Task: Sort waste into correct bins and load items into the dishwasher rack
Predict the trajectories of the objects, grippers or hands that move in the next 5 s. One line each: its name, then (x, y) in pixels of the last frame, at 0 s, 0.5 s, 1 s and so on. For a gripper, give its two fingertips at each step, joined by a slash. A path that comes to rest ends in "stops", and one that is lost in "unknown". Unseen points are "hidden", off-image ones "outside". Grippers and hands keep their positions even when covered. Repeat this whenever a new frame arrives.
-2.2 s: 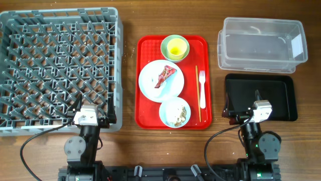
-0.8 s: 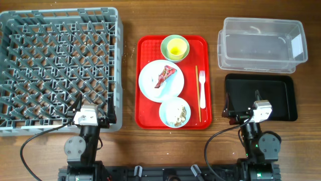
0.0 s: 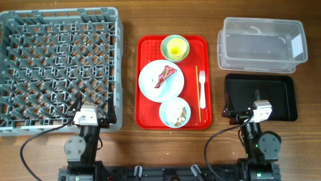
robot's right gripper: (228, 93)/(255, 91) (228, 93)/(255, 91) (228, 93)/(255, 91) (228, 93)/(255, 91) (227, 92)/(249, 91) (246, 87)/(226, 97) (218, 94)/(223, 99) (219, 84)/(239, 78) (205, 74)/(225, 70) (148, 108)/(172, 102) (155, 111)/(166, 110)

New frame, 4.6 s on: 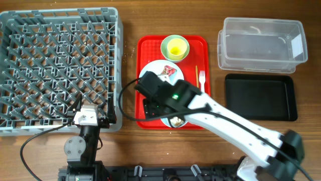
small light blue bowl: (175, 112) (175, 112) (175, 112) (175, 112) (181, 110) (228, 97) (272, 87) (267, 91) (266, 88) (265, 85) (266, 84)
rice and food scraps: (177, 115) (177, 115) (177, 115) (177, 115) (181, 114) (227, 101) (272, 90) (271, 97) (269, 100) (268, 103) (268, 104)
robot's right gripper: (149, 110)/(168, 106) (157, 111)/(166, 111) (156, 113)/(163, 113) (159, 114)/(163, 114) (167, 113)/(167, 113) (204, 86)/(205, 86) (259, 75)/(259, 75) (262, 78)/(262, 78) (254, 76)/(254, 76) (273, 75)/(273, 75) (276, 72)/(275, 73)

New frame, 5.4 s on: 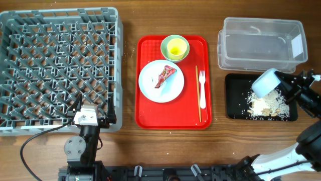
small light blue bowl: (266, 83) (243, 94) (221, 105) (199, 108) (187, 110) (184, 111) stops
robot's left gripper: (82, 95)/(110, 97) (82, 95)/(110, 97) (82, 95)/(110, 97) (82, 95)/(110, 97) (82, 95)/(110, 97) (82, 95)/(110, 97) (82, 95)/(110, 97) (82, 95)/(110, 97) (82, 95)/(110, 97) (82, 95)/(110, 97) (102, 90)/(128, 104)
robot's right gripper: (275, 73)/(275, 73) (267, 80)/(267, 80) (215, 98)/(215, 98) (177, 105)/(177, 105) (170, 111)/(174, 111) (158, 111)/(171, 110) (198, 69)/(224, 78) (215, 62)/(240, 75) stops

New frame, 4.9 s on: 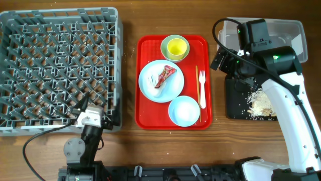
red wrapper: (165, 76) (165, 76) (165, 76) (165, 76) (165, 76) (165, 76) (165, 76) (165, 78) (187, 52) (252, 26) (248, 46)
robot's left gripper: (90, 92)/(117, 98) (138, 117)/(148, 147) (125, 101)/(142, 130) (87, 78)/(112, 87) (83, 87)/(106, 87) (95, 114)/(114, 108) stops
robot's right gripper: (215, 62)/(240, 75) (215, 62)/(240, 75) (215, 62)/(240, 75) (212, 53)/(235, 67) (159, 69)/(176, 74) (156, 76)/(168, 82) (158, 77)/(166, 81) (163, 83)/(163, 83) (177, 53)/(178, 53) (253, 25)/(260, 33) (192, 54)/(209, 60)

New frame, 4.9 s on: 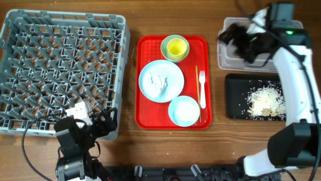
red wrapper: (248, 46) (249, 46) (248, 45) (248, 45) (247, 45) (241, 42) stops
crumpled white napkin: (157, 84) (157, 84) hidden hidden (263, 25) (254, 51) stops
robot's left gripper: (96, 115)/(115, 110) (96, 116)/(115, 110) (96, 116)/(115, 110) (96, 116)/(115, 110) (96, 116)/(115, 110) (96, 116)/(115, 110) (96, 116)/(115, 110) (96, 116)/(115, 110) (93, 118)/(113, 112) (93, 108)/(110, 100) (99, 94)/(114, 92)
robot's right gripper: (214, 41)/(230, 52) (147, 84)/(166, 85) (154, 89)/(161, 90) (184, 56)/(184, 56) (262, 21)/(269, 31) (247, 12)/(263, 29) (253, 35)/(272, 54) stops

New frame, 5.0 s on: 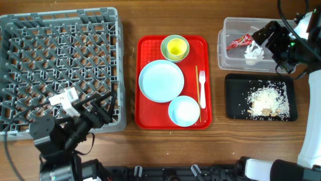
yellow cup: (177, 48) (177, 48) (177, 48) (177, 48) hidden hidden (168, 45) (150, 44) (119, 41) (89, 38) (78, 57)
robot's left gripper: (99, 94)/(114, 92) (100, 83)/(124, 79) (152, 47)/(179, 53) (179, 40)/(196, 47) (183, 46)/(197, 52) (184, 52)/(188, 53) (181, 50)/(181, 50) (176, 43)/(176, 43) (152, 28)/(152, 28) (87, 28)/(87, 28) (76, 34)/(76, 34)

